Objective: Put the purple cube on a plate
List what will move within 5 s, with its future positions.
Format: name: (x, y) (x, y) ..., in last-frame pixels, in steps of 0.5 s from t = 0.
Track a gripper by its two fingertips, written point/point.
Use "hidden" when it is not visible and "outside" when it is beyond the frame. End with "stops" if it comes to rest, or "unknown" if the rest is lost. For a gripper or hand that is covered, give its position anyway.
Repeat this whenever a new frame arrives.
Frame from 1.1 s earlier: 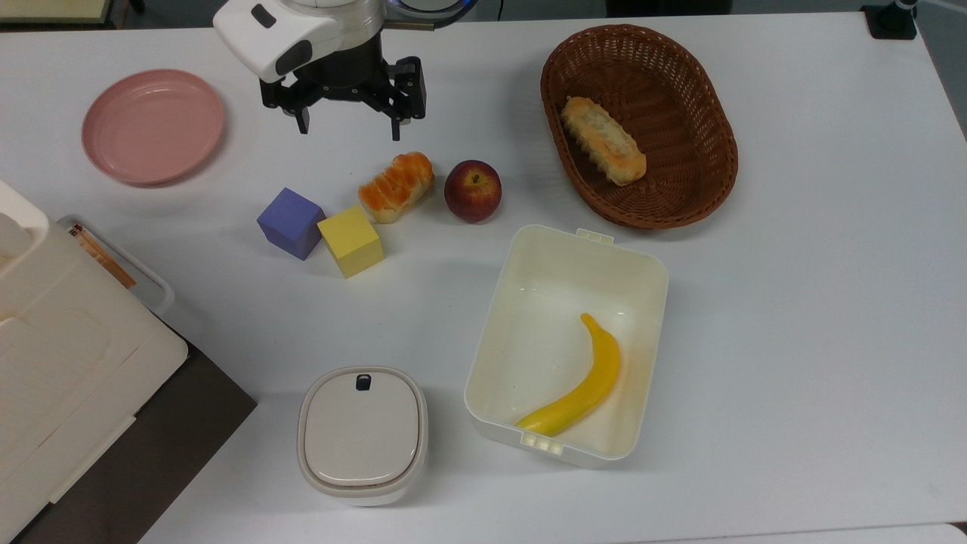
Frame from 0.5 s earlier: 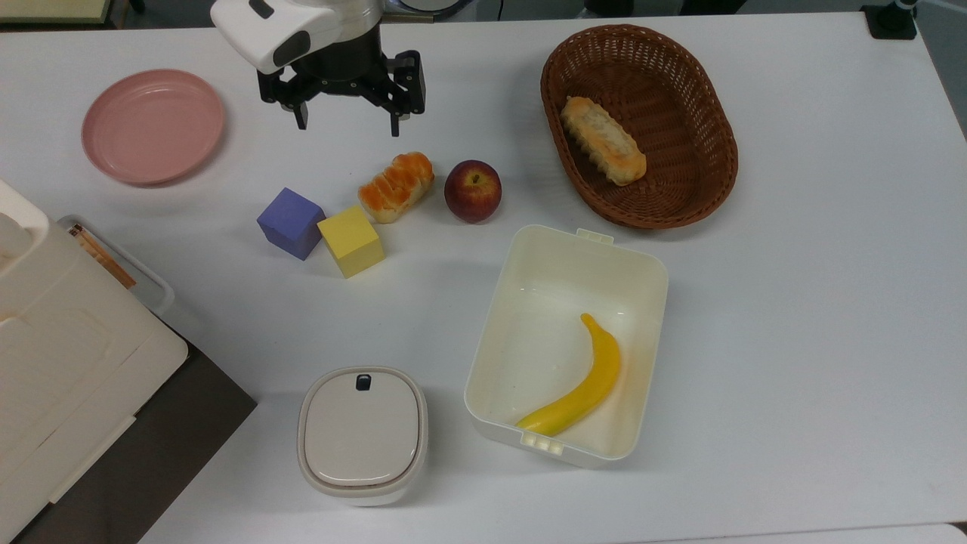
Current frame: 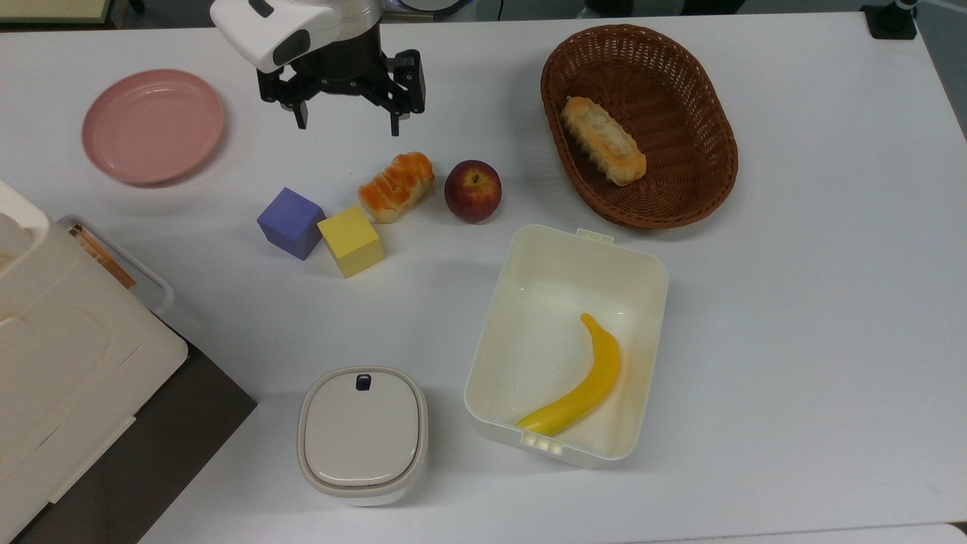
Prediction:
purple cube: (290, 224) (290, 224) (290, 224) (290, 224) (290, 224) (290, 224) (290, 224) (290, 224) (267, 195) (190, 139) (156, 117)
gripper: (306, 120)/(390, 127) (305, 120)/(389, 127) (299, 120)/(384, 126) (283, 140)/(364, 130) (223, 158)/(296, 132) (231, 186)/(291, 153) (241, 226)/(297, 190) (268, 230)/(303, 204) (245, 200)/(276, 181) (165, 130)/(199, 115) (121, 110)/(161, 93)

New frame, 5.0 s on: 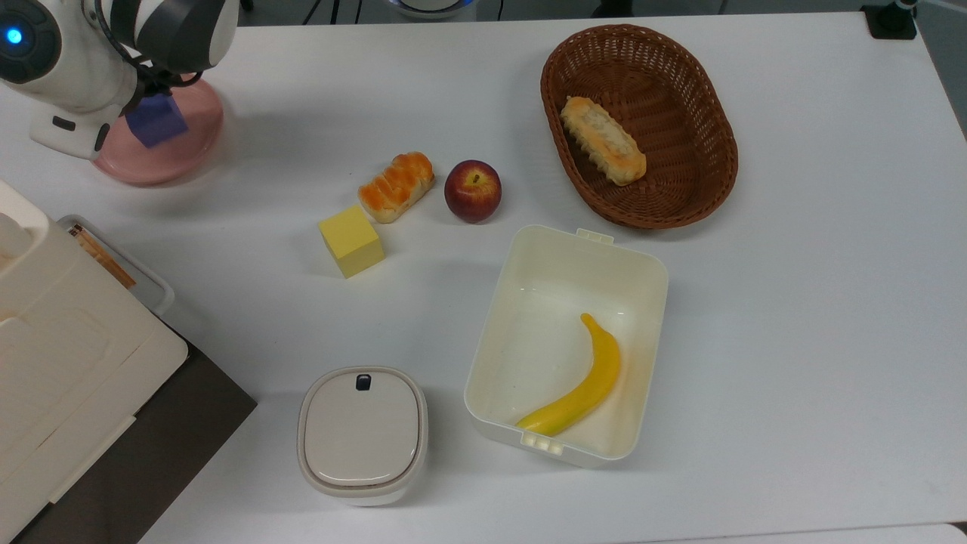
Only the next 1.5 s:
purple cube: (154, 116) (176, 119) stops
gripper: (118, 110)/(163, 92) (100, 109)/(172, 90) (155, 111)/(236, 95) (183, 84)/(269, 76)

